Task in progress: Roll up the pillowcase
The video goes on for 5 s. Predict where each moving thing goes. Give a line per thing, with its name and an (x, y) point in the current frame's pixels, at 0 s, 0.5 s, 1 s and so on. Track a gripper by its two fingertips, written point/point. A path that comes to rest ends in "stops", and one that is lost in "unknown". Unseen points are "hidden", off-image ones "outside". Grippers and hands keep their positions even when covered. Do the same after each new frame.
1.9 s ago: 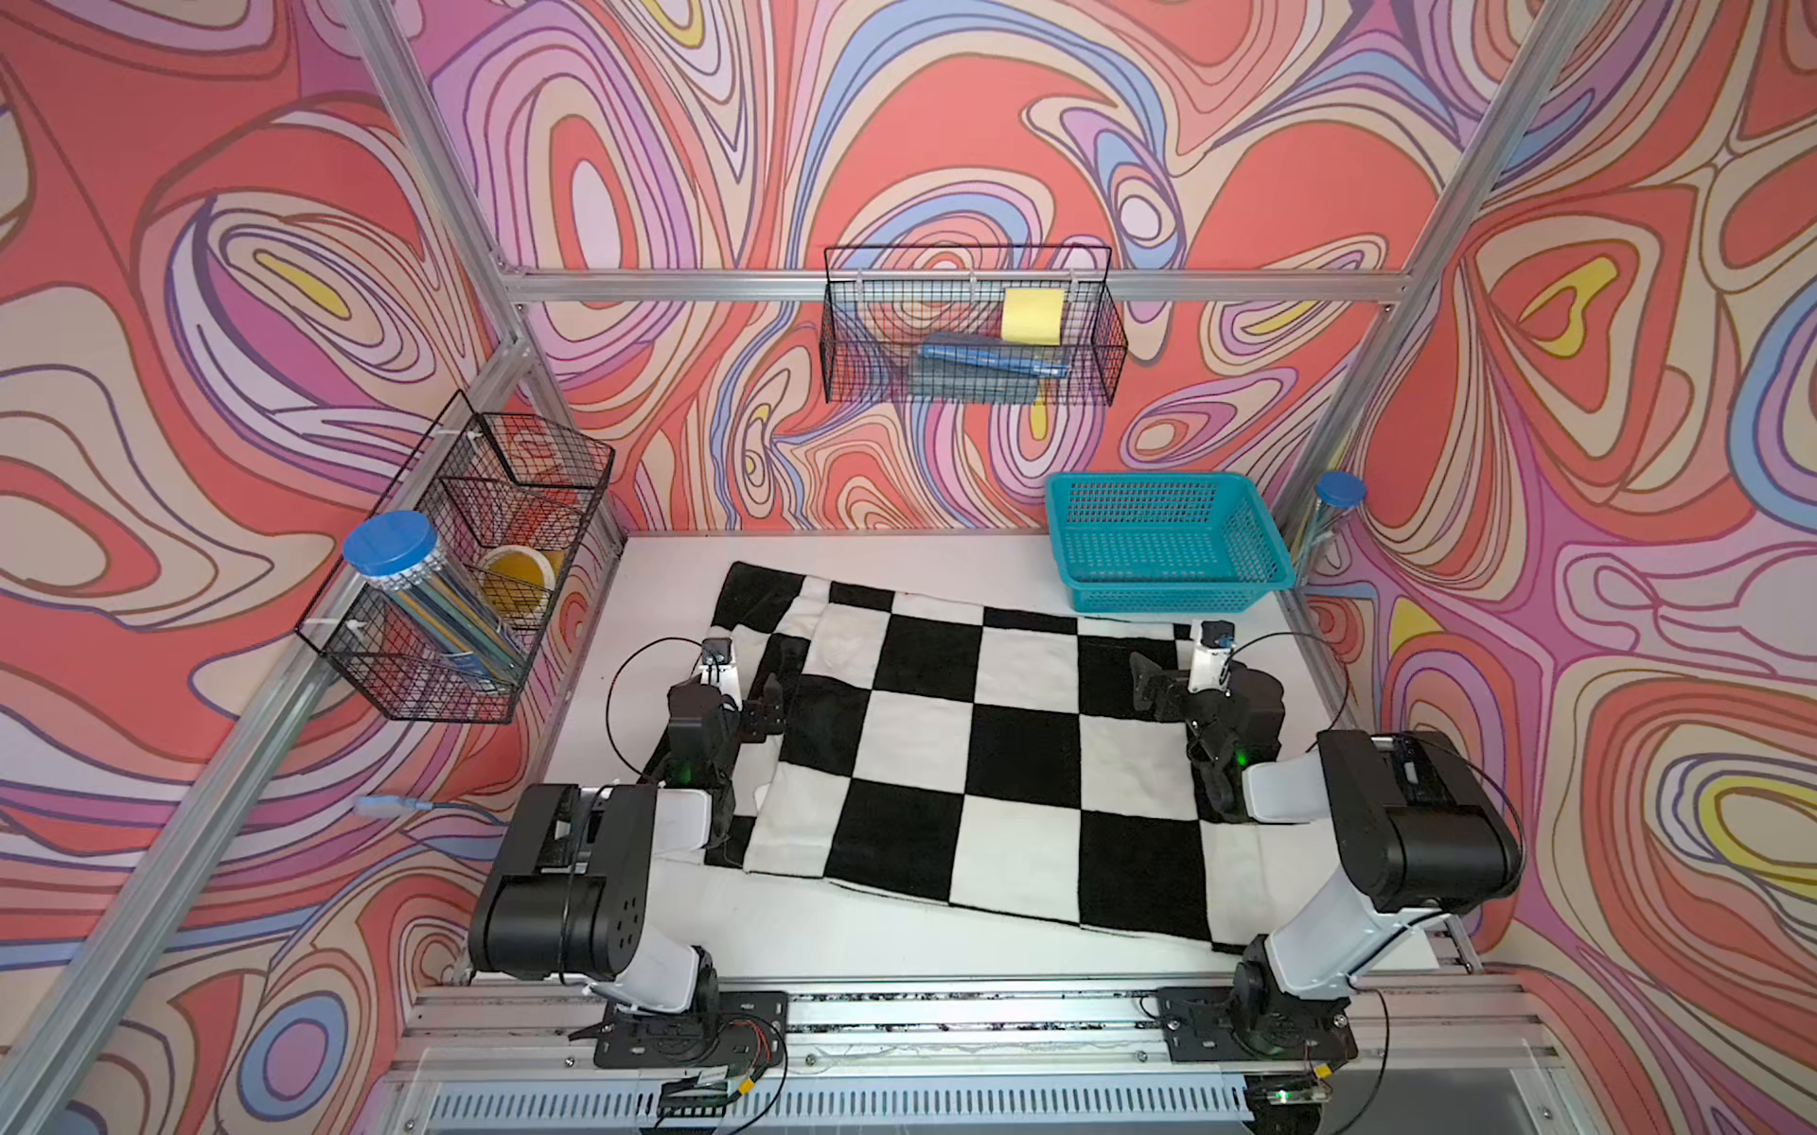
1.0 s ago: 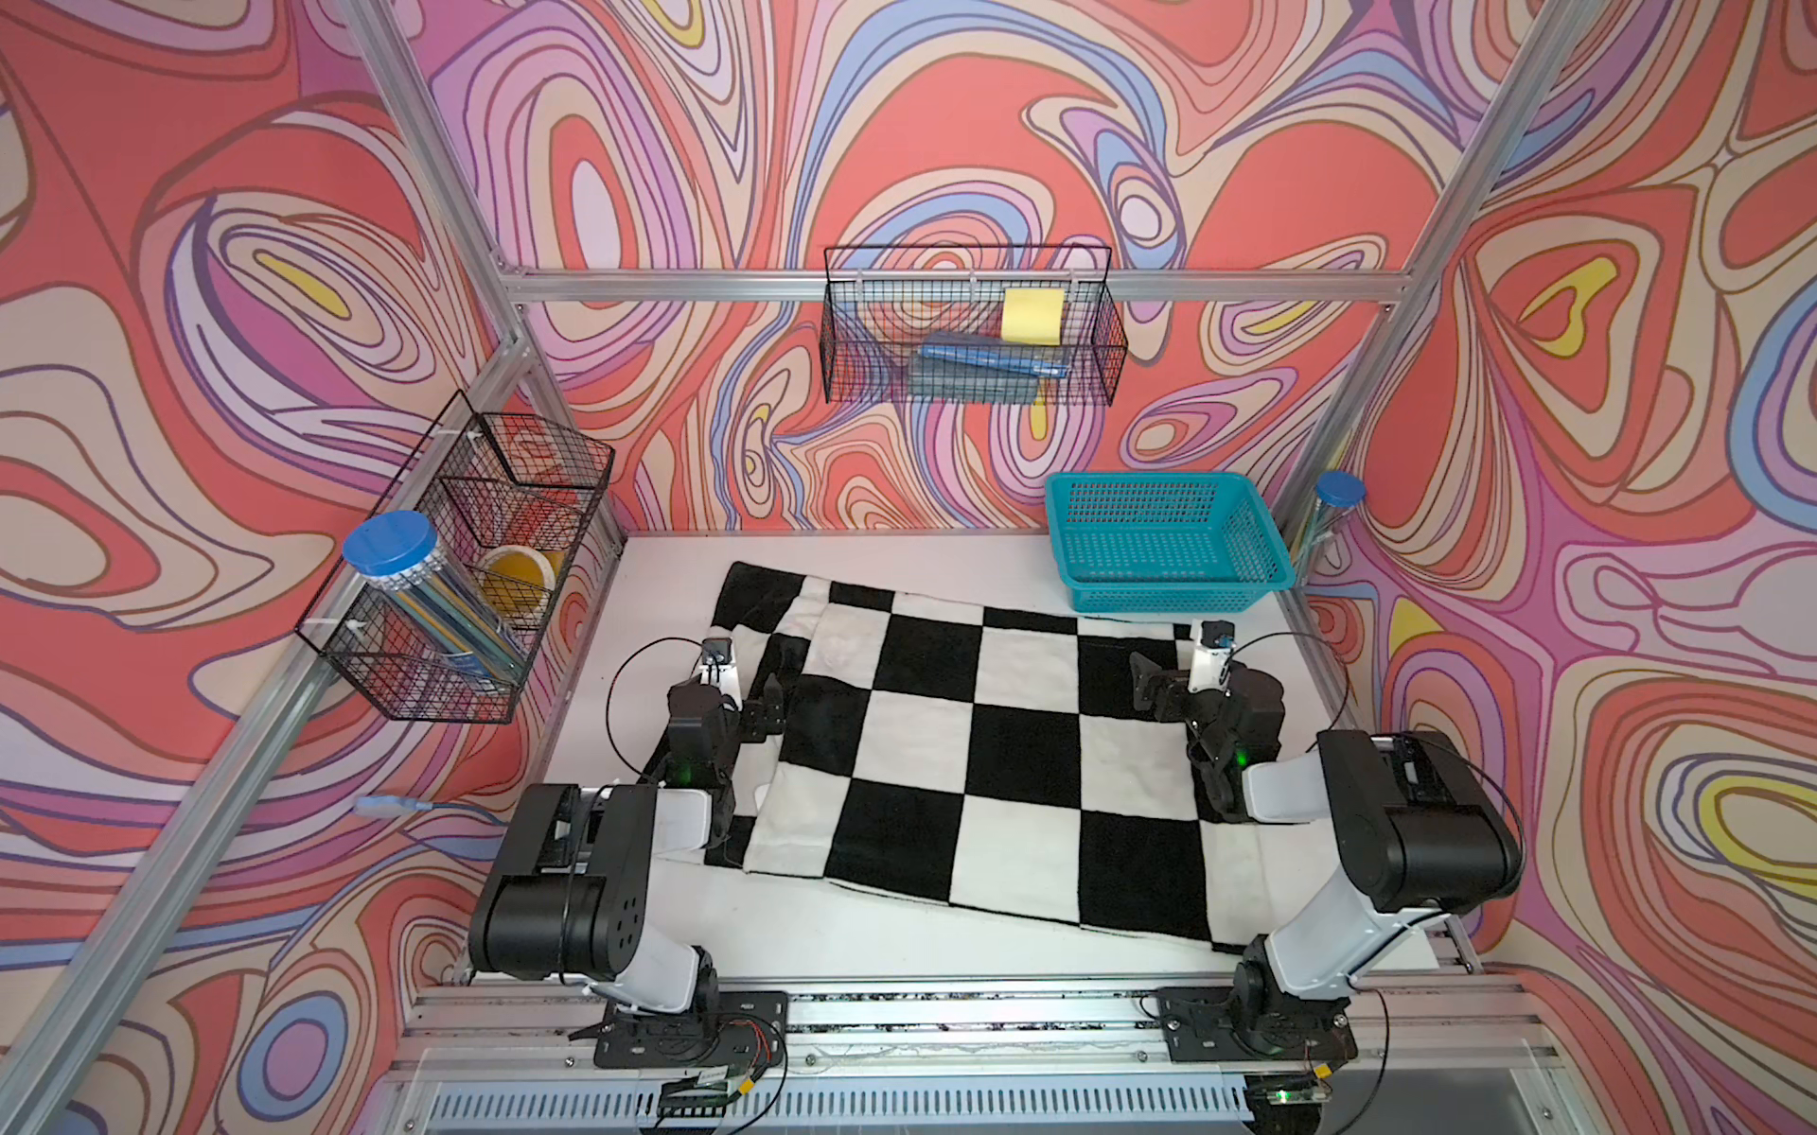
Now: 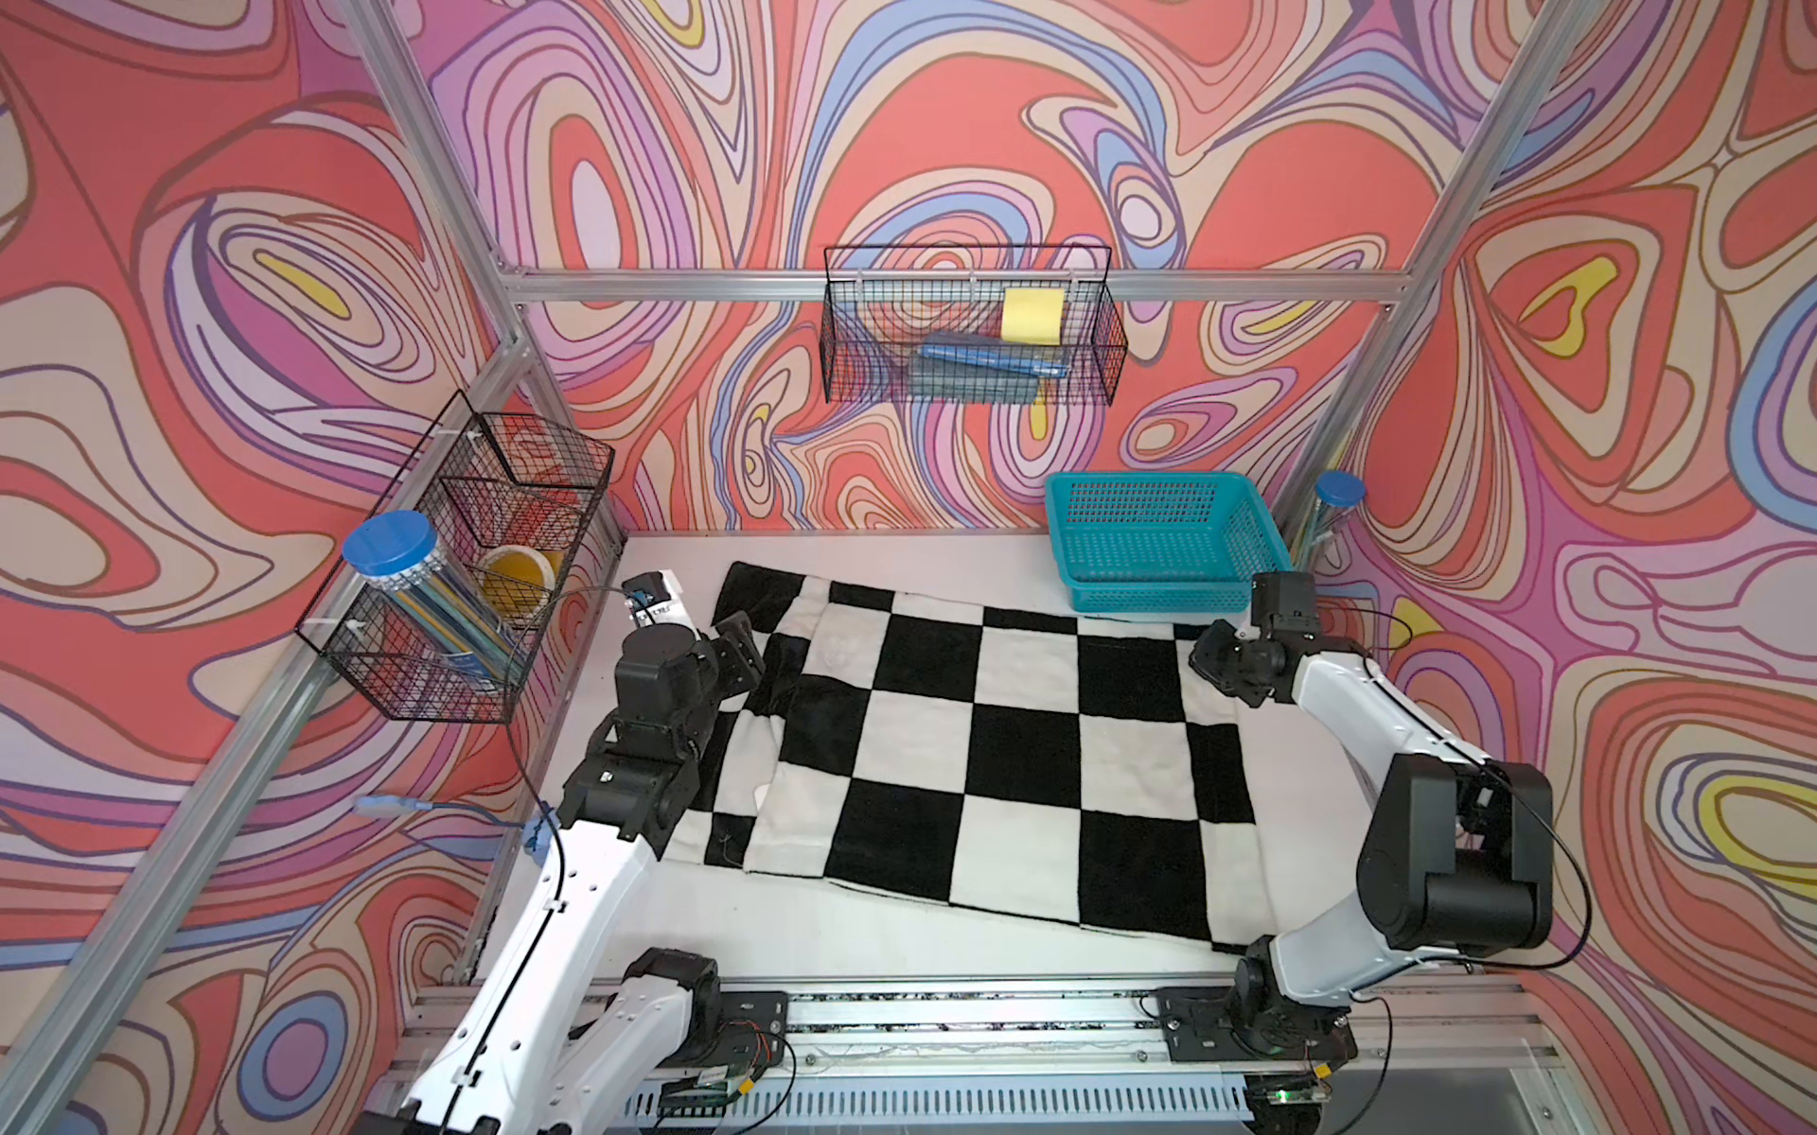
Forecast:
robot's left gripper: (704, 633)/(746, 617) (807, 789)/(807, 789) (855, 821)/(855, 821) (878, 809)/(878, 809) (869, 798)/(877, 796) (693, 870)/(729, 832) (676, 848)/(700, 806) (675, 861)/(695, 827) (678, 872)/(697, 842) (695, 853)/(699, 849) (692, 837)/(692, 837)
robot's right gripper: (1194, 659)/(1202, 665) (1195, 795)/(1197, 796) (1194, 789)/(1195, 790) (1194, 771)/(1195, 772) (1211, 747)/(1212, 748) (1203, 737)/(1204, 738) (1180, 735)/(1188, 742) (1172, 734)/(1181, 743) (1168, 729)/(1181, 741) (1182, 723)/(1197, 736) (1204, 730)/(1224, 748)

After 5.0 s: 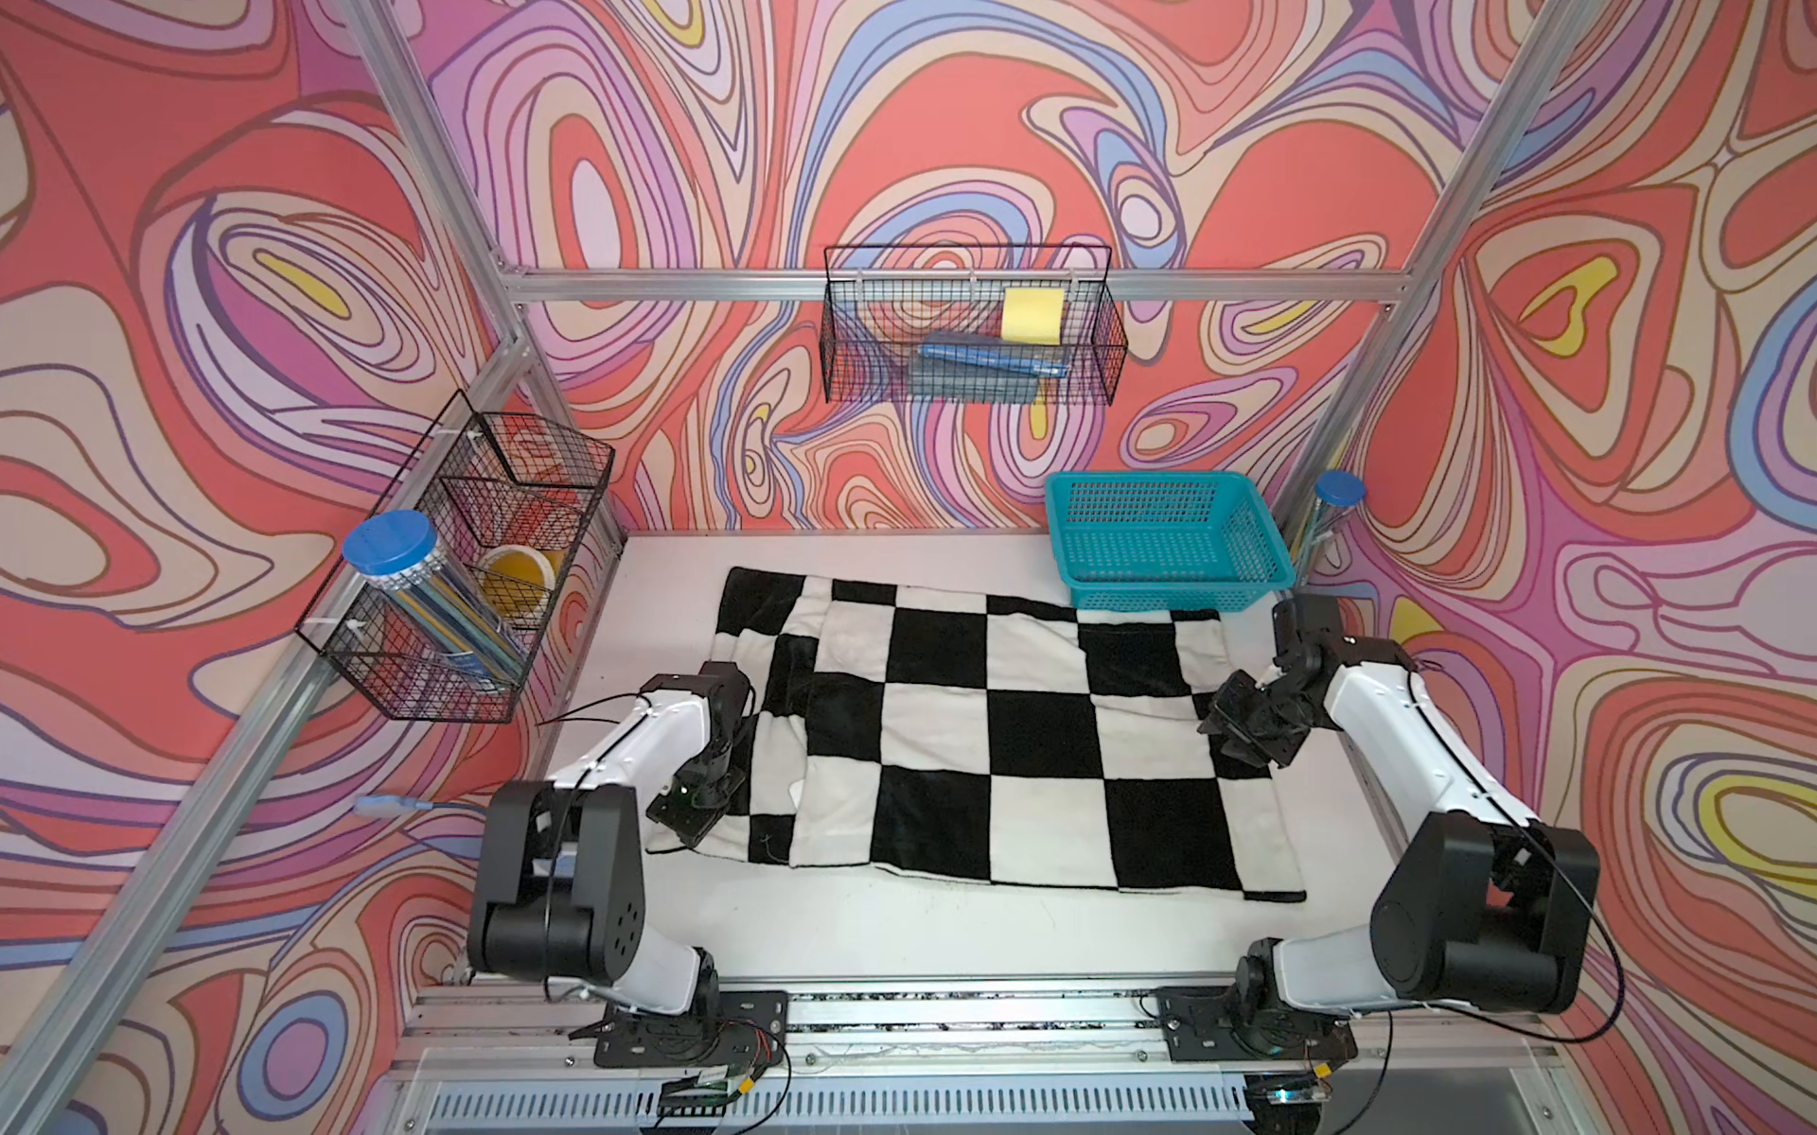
black and white checkered pillowcase: (985, 738) (986, 738) (988, 738) (990, 740) (991, 741) (991, 741) (992, 741) (995, 741) (999, 724) (997, 689) (991, 670)
robot's left gripper: (692, 837)/(692, 837) (707, 835)/(707, 835) (729, 839)/(729, 839) (736, 833)/(736, 833) (736, 832)/(736, 832) (736, 820)/(736, 820) (739, 827)/(739, 827) (747, 810)/(747, 810) (761, 762)/(761, 762) (760, 682)/(760, 681) (756, 622)/(756, 622)
robot's right gripper: (1204, 730)/(1224, 748) (1270, 800)/(1299, 838) (1263, 861)/(1286, 892) (1244, 870)/(1257, 883) (1261, 873)/(1262, 875) (1223, 862)/(1251, 893) (1198, 874)/(1226, 904) (1208, 883)/(1210, 884) (1227, 796)/(1228, 797) (1223, 710)/(1224, 711) (1195, 644)/(1196, 645)

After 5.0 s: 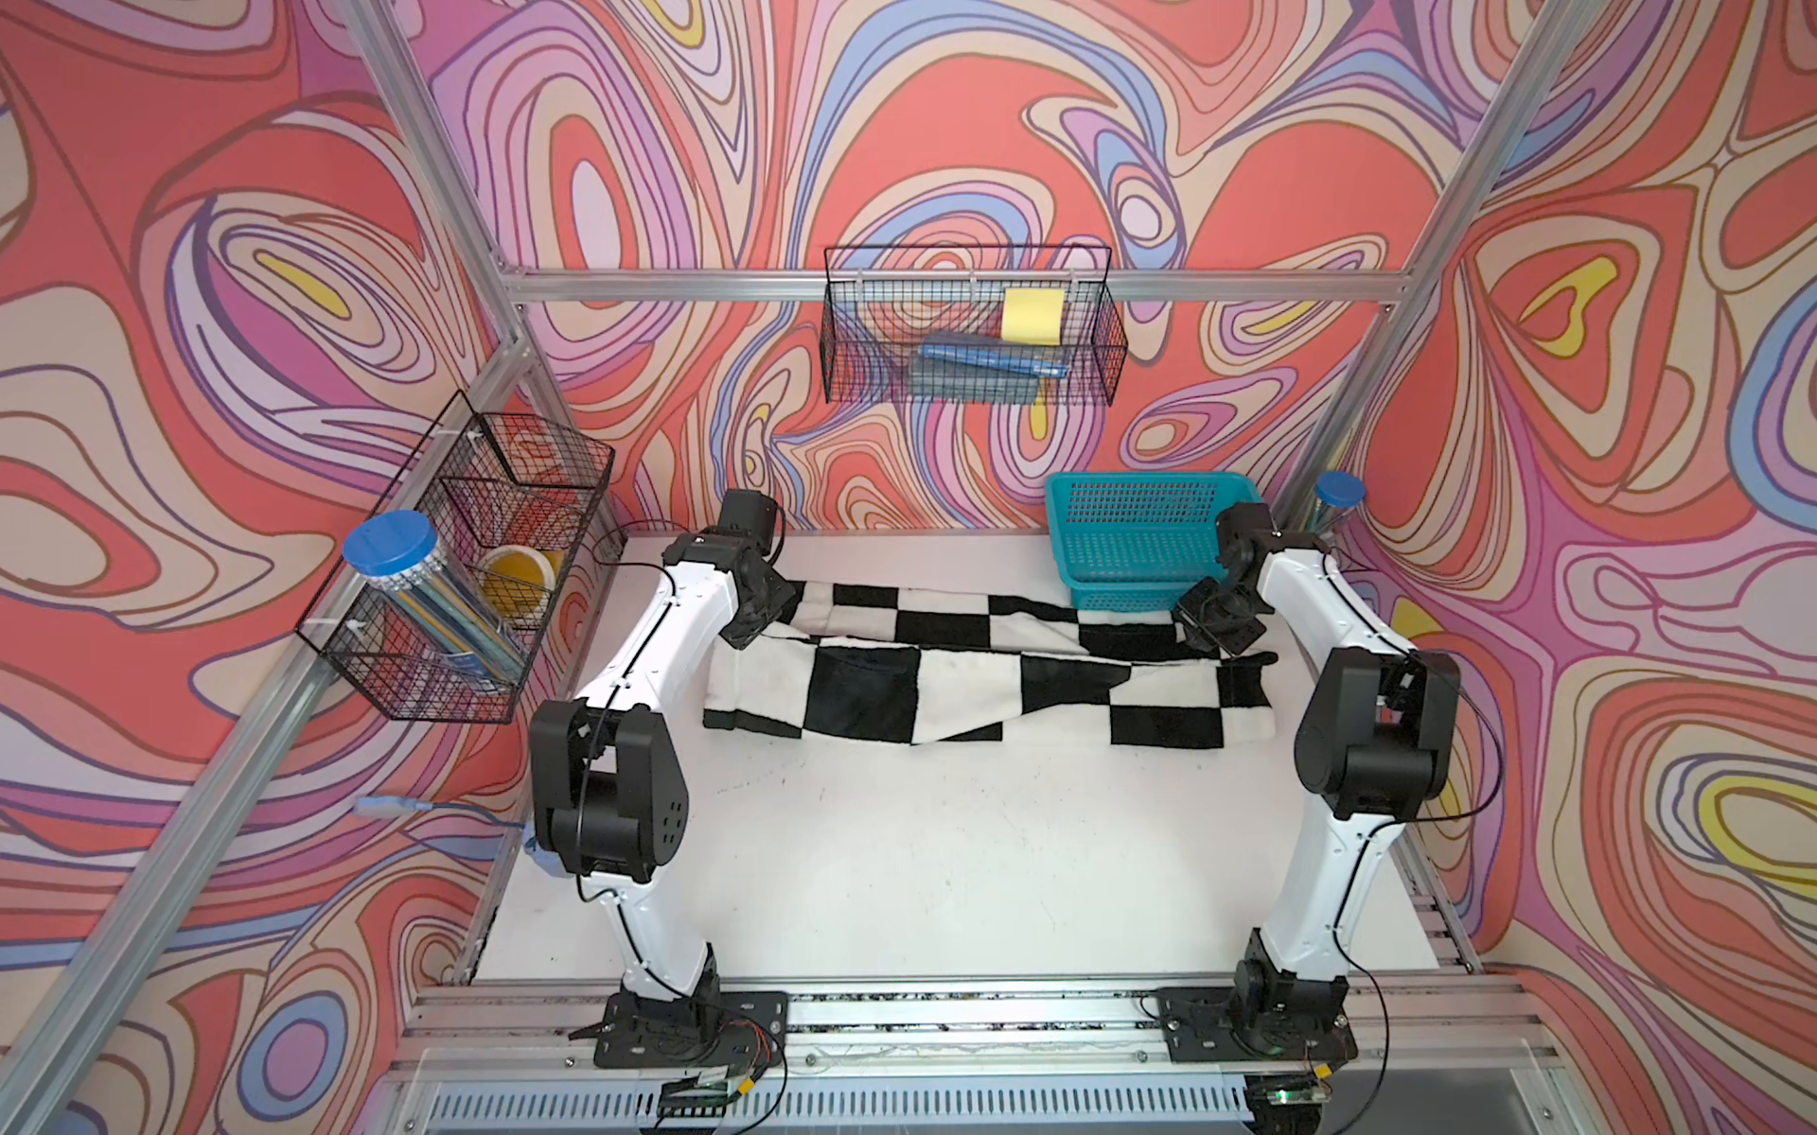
black and white checkered pillowcase: (991, 670) (985, 664) (985, 661) (985, 658) (985, 658) (985, 659) (989, 666) (982, 692) (971, 718) stops
robot's left gripper: (757, 618)/(757, 618) (745, 591)/(745, 591) (757, 576)/(757, 576) (752, 569)/(753, 569) (754, 570)/(772, 550) (793, 568)/(793, 568) (823, 676)/(824, 676) (771, 674)/(771, 674) (780, 619)/(780, 619) (763, 616)/(792, 592) (836, 662)/(854, 647)
robot's right gripper: (1193, 643)/(1194, 644) (1189, 624)/(1190, 625) (1183, 628)/(1184, 630) (1179, 622)/(1180, 623) (1164, 617)/(1186, 641) (1196, 616)/(1197, 617) (1175, 682)/(1176, 683) (1146, 783)/(1148, 784) (1043, 831)/(1045, 832) (1065, 740)/(1066, 741) (1115, 774)/(1117, 775)

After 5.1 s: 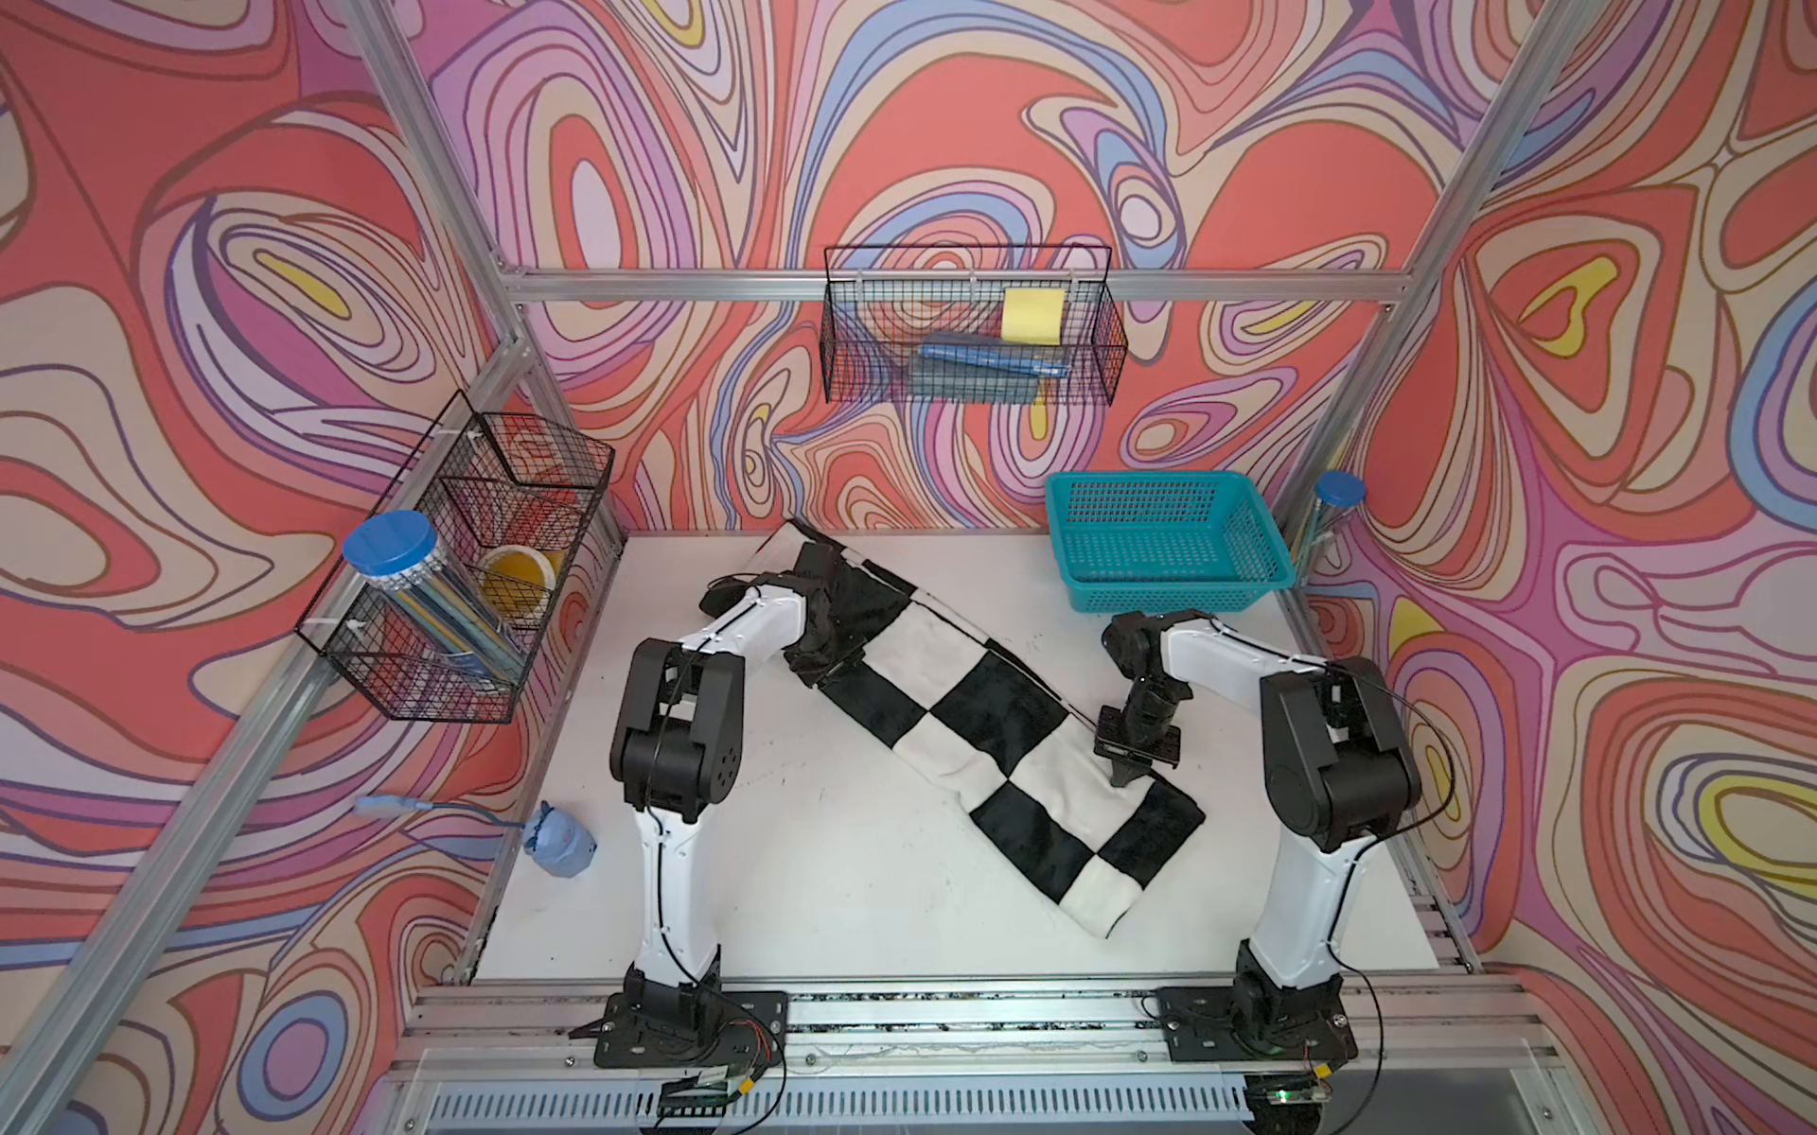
black and white checkered pillowcase: (974, 718) (920, 741) (894, 752) (894, 752) (898, 751) (908, 749) (930, 743) (951, 738) stops
robot's left gripper: (837, 676)/(854, 662) (810, 644)/(822, 632) (814, 648)/(841, 624) (786, 772)/(836, 746) (807, 844)/(808, 844) (815, 843)/(815, 843) (842, 844)/(852, 839) (824, 899)/(868, 884) (830, 912)/(864, 901) (848, 917)/(860, 914) (853, 918)/(854, 918)
robot's right gripper: (1116, 785)/(1118, 785) (1021, 875)/(1022, 875) (960, 848)/(962, 848) (996, 859)/(1040, 858) (904, 641)/(905, 641) (940, 650)/(942, 651) (1003, 641)/(1017, 646) (1009, 730)/(1046, 741) (999, 920)/(1050, 927) (999, 931)/(1036, 939) (1020, 943)/(1022, 944)

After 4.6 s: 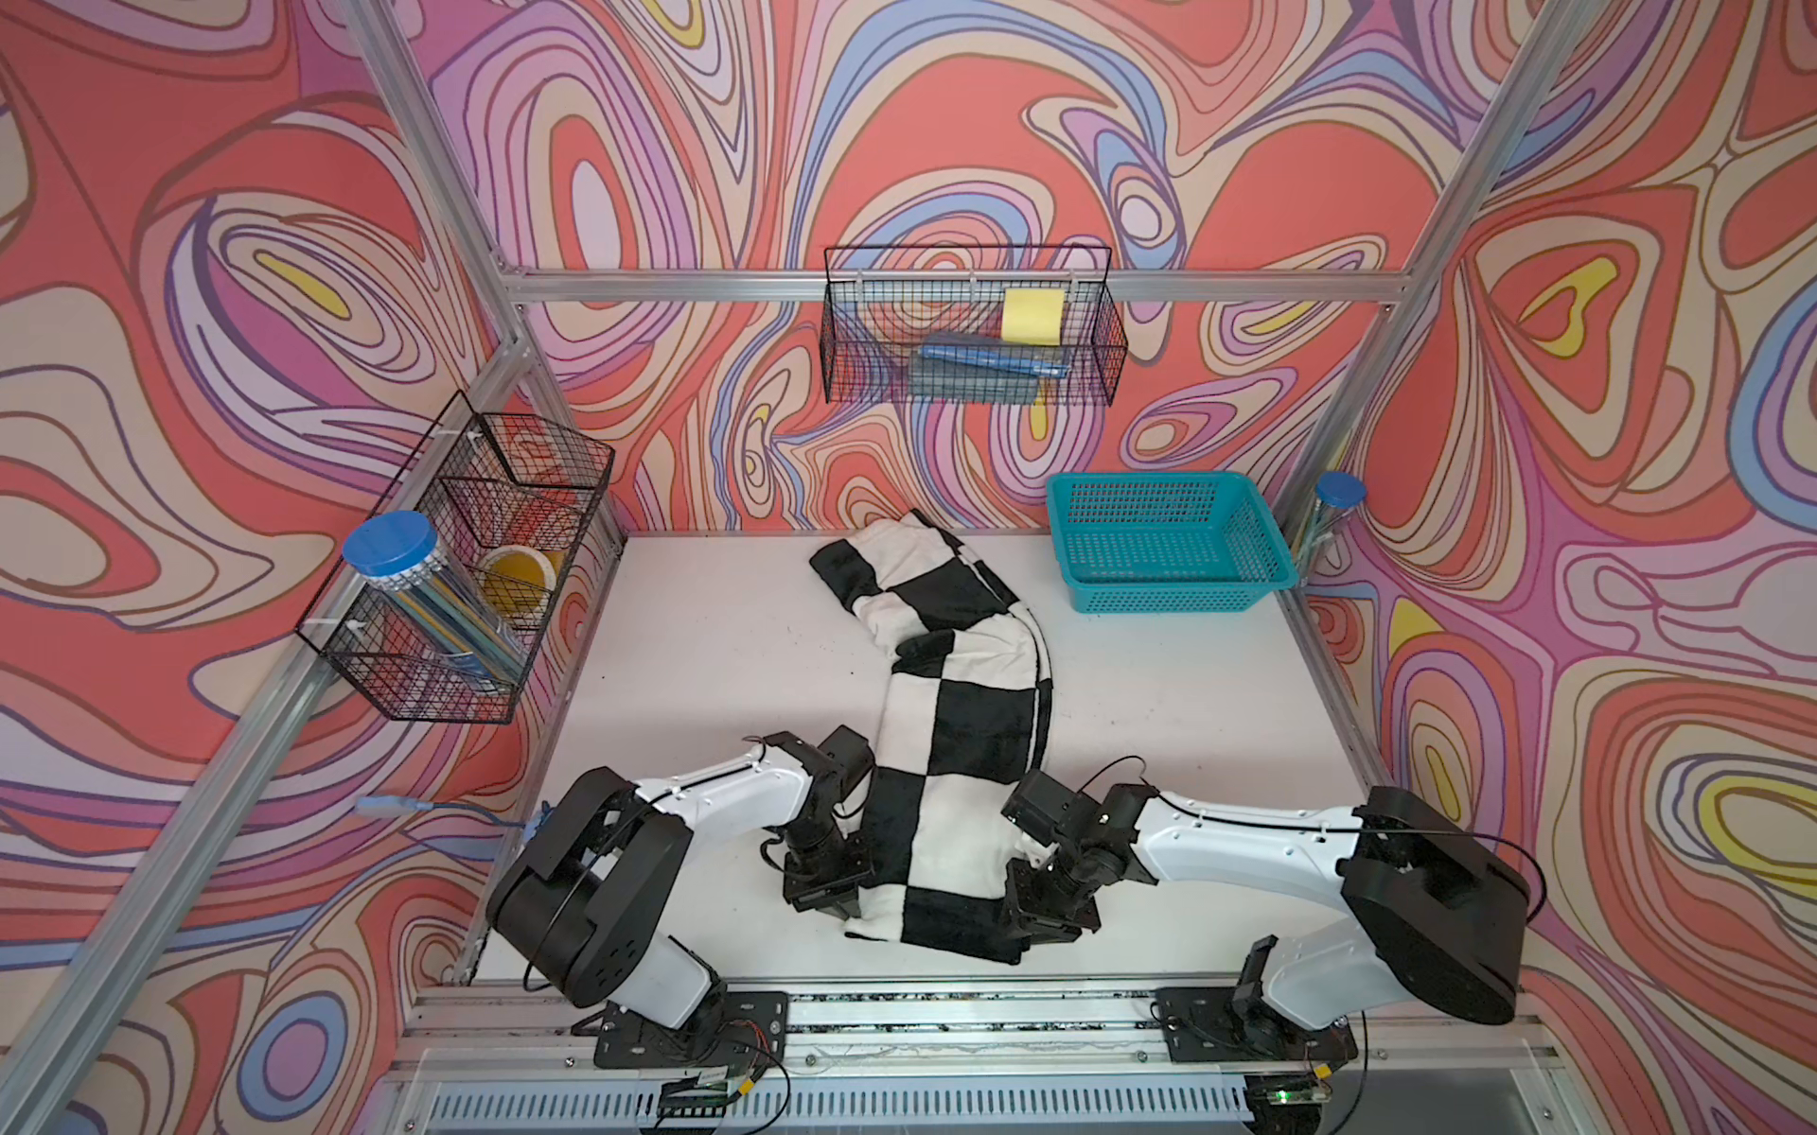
black and white checkered pillowcase: (948, 741) (946, 739) (946, 732) (948, 719) (948, 707) stops
robot's left gripper: (853, 920)/(856, 918) (850, 922)/(850, 922) (854, 902)/(855, 902) (867, 848)/(867, 848) (856, 838)/(856, 838) (834, 795)/(865, 790) (897, 878)/(898, 878) (910, 868)/(910, 868) (916, 804)/(916, 805) (914, 793)/(914, 793) (932, 799)/(932, 799)
robot's right gripper: (1002, 936)/(1025, 940) (1019, 943)/(1021, 944) (1019, 917)/(1022, 918) (1025, 890)/(1028, 892) (1016, 856)/(1027, 863) (1001, 837)/(1019, 848) (994, 824)/(1013, 836) (998, 815)/(1018, 828) (995, 808)/(1025, 827) (1015, 765)/(1048, 780) (1005, 784)/(1035, 824)

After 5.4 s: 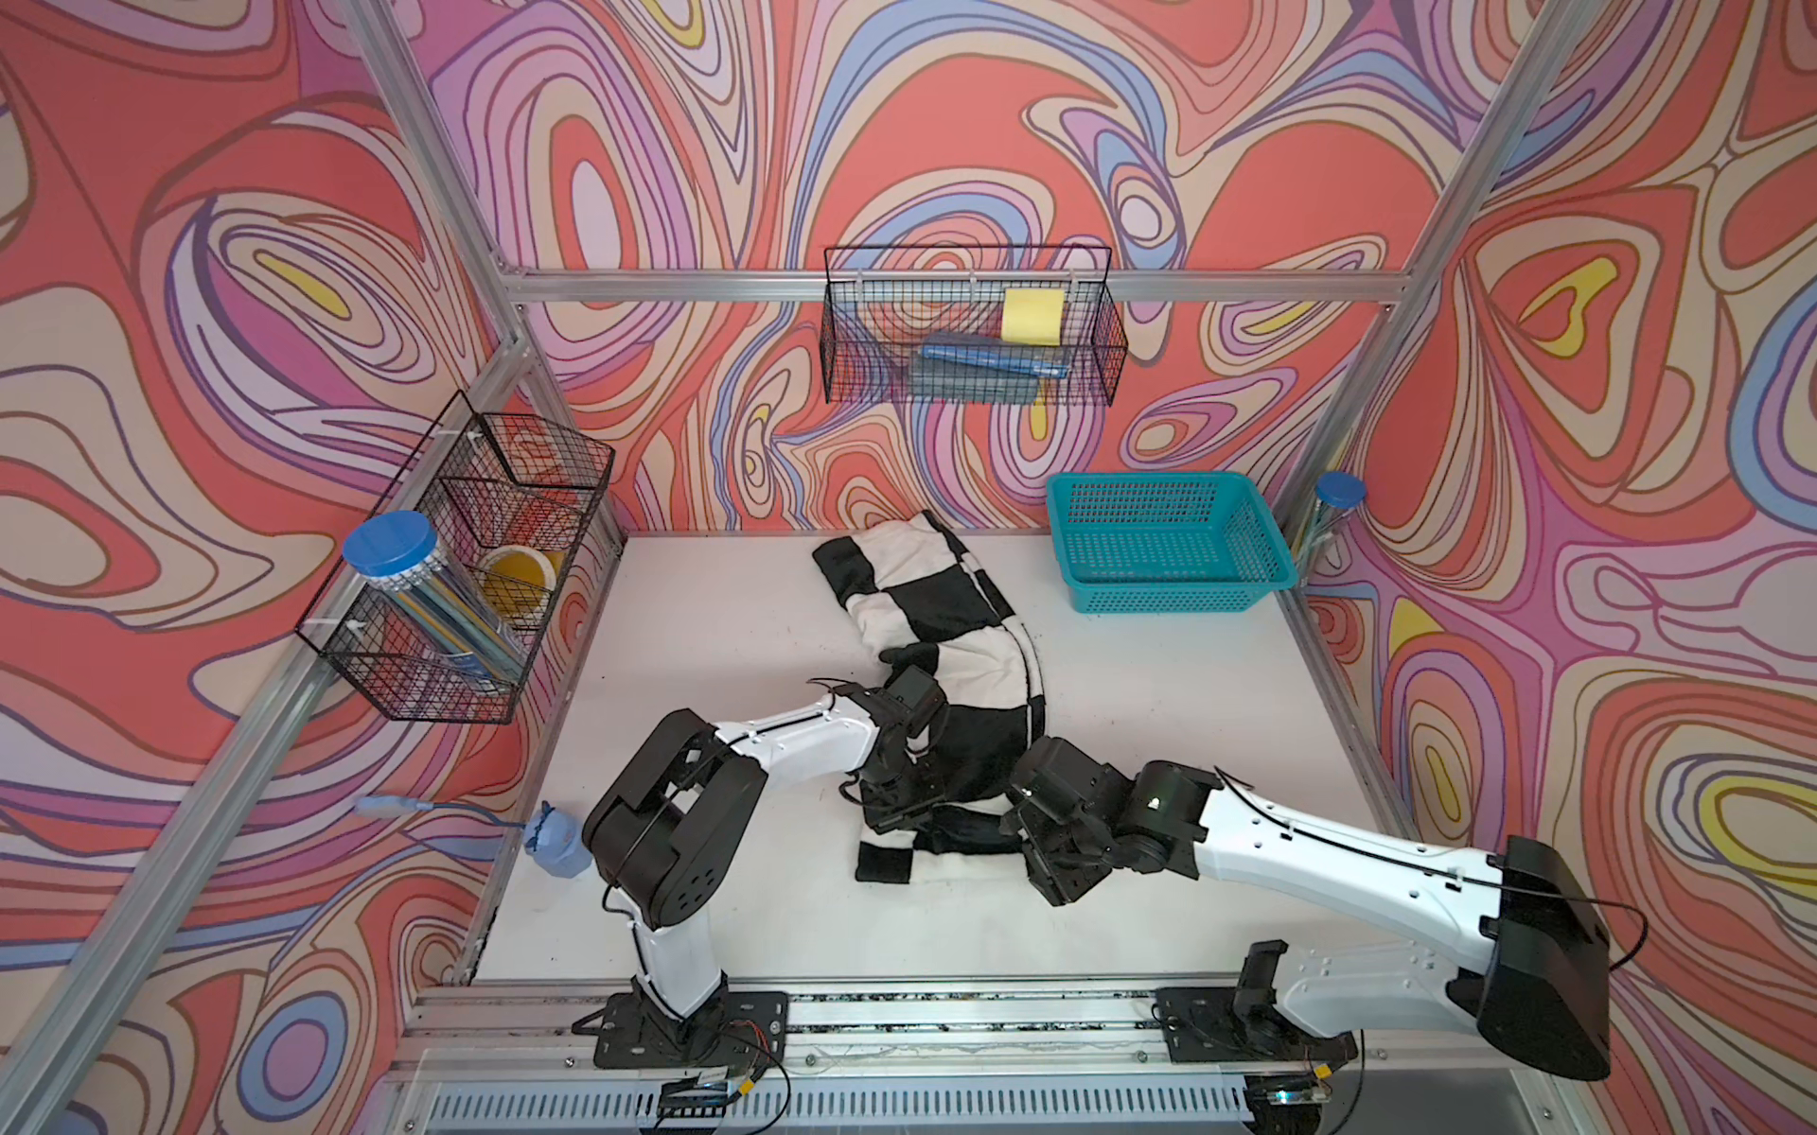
robot's left gripper: (929, 830)/(930, 830) (936, 829)/(936, 829) (935, 827)/(936, 827) (923, 815)/(929, 810) (896, 790)/(927, 774) (900, 811)/(928, 802) (888, 779)/(919, 773) (910, 765)/(933, 762) (934, 781)/(938, 780) stops
robot's right gripper: (1007, 830)/(1033, 876) (992, 854)/(1017, 899) (977, 853)/(997, 891) (972, 866)/(974, 870) (1013, 900)/(1016, 905) (1011, 856)/(1016, 867) (987, 799)/(994, 817) (969, 742)/(982, 766) (972, 712)/(984, 734) (994, 709)/(1019, 752) (970, 797)/(999, 855)

